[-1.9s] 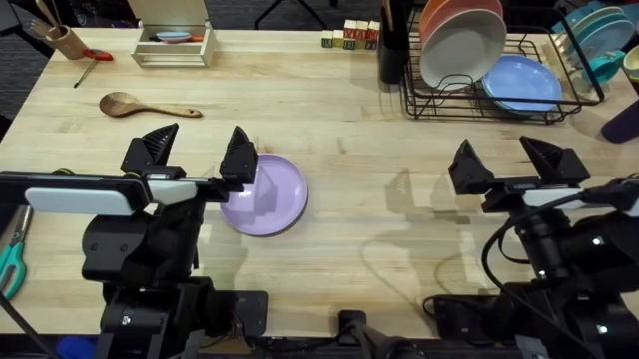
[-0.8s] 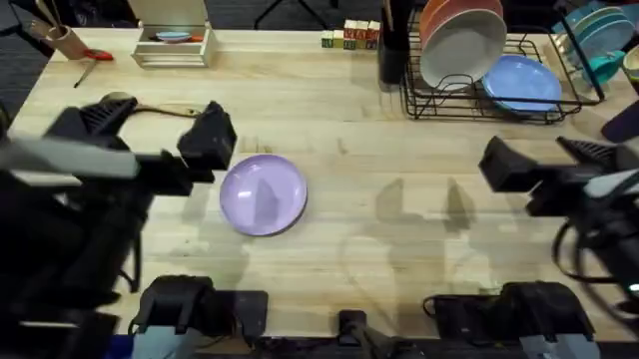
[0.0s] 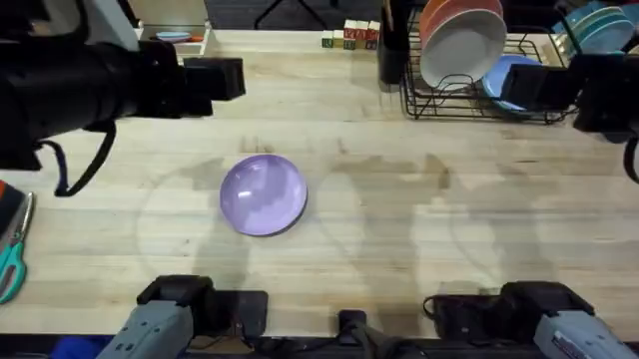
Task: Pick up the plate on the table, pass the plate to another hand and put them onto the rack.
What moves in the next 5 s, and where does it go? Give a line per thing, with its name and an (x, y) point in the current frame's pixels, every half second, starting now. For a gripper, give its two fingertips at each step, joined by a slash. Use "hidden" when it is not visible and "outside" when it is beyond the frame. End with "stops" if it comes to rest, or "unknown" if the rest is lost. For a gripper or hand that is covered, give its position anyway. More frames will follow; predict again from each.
purple plate: (263, 194) (263, 194) (263, 194) (263, 194) (263, 194) (263, 194) (263, 193) (278, 184) (298, 153) (318, 108) (326, 96)
robot's left gripper: (159, 72)/(225, 73) (161, 114)/(225, 115) (159, 122)/(222, 123) (180, 145)/(235, 146) (199, 151)/(247, 152) (213, 167)/(256, 168) (228, 168)/(251, 168) (250, 165)/(250, 165) (262, 125)/(262, 125) (279, 84)/(279, 84) (286, 76)/(286, 76)
robot's right gripper: (514, 73)/(581, 76) (513, 74)/(580, 77) (513, 74)/(580, 77) (513, 74)/(580, 77) (513, 74)/(580, 77) (513, 74)/(580, 77) (513, 74)/(580, 77) (513, 74)/(580, 77) (513, 74)/(580, 77) (518, 64)/(580, 77) (476, 51)/(511, 84)

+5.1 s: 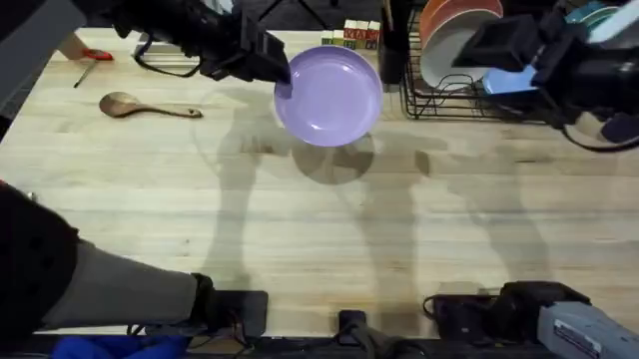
purple plate: (327, 96) (327, 96) (327, 96) (327, 97) (327, 97) (327, 97) (327, 96) (329, 97) (362, 76) (436, 10) (469, 14)
robot's left gripper: (286, 76)/(286, 76) (286, 76)/(286, 76) (286, 76)/(286, 76) (286, 78)/(286, 78) (286, 78)/(286, 78) (286, 78)/(286, 78) (286, 78)/(286, 78) (270, 85)/(307, 68) (270, 83)/(307, 65) stops
robot's right gripper: (461, 55)/(492, 89) (393, 79)/(427, 103) (377, 79)/(412, 101) (350, 88)/(385, 105) (359, 98)/(372, 104) (363, 98)/(369, 100) (369, 94)/(369, 94) (369, 94)/(369, 94) (402, 74)/(402, 74) outside outside

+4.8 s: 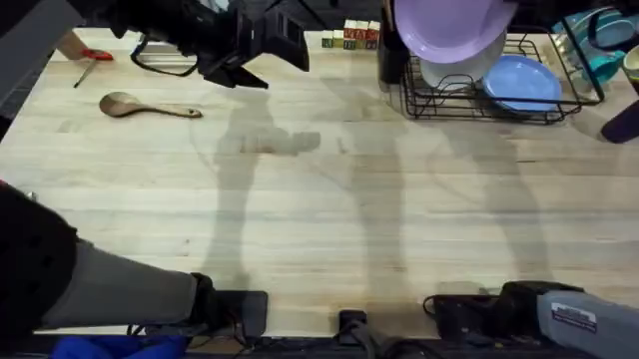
purple plate: (455, 11) (489, 18) (503, 26) (496, 46) (483, 64) (481, 67) (474, 74) stops
robot's left gripper: (267, 82)/(304, 64) (267, 79)/(304, 61) (267, 78)/(304, 60) (267, 76)/(304, 59) (267, 76)/(304, 59) (267, 76)/(304, 59) (267, 76)/(304, 59) (267, 76)/(304, 59) (267, 76)/(304, 59) (267, 76)/(304, 59) (255, 66)/(295, 51)
robot's right gripper: outside outside outside (515, 14)/(515, 14) (498, 34)/(498, 34) (495, 36)/(495, 36) (493, 44)/(496, 36) (487, 65)/(502, 12) (486, 57)/(509, 2) (506, 21)/outside (517, 38)/(585, 21)

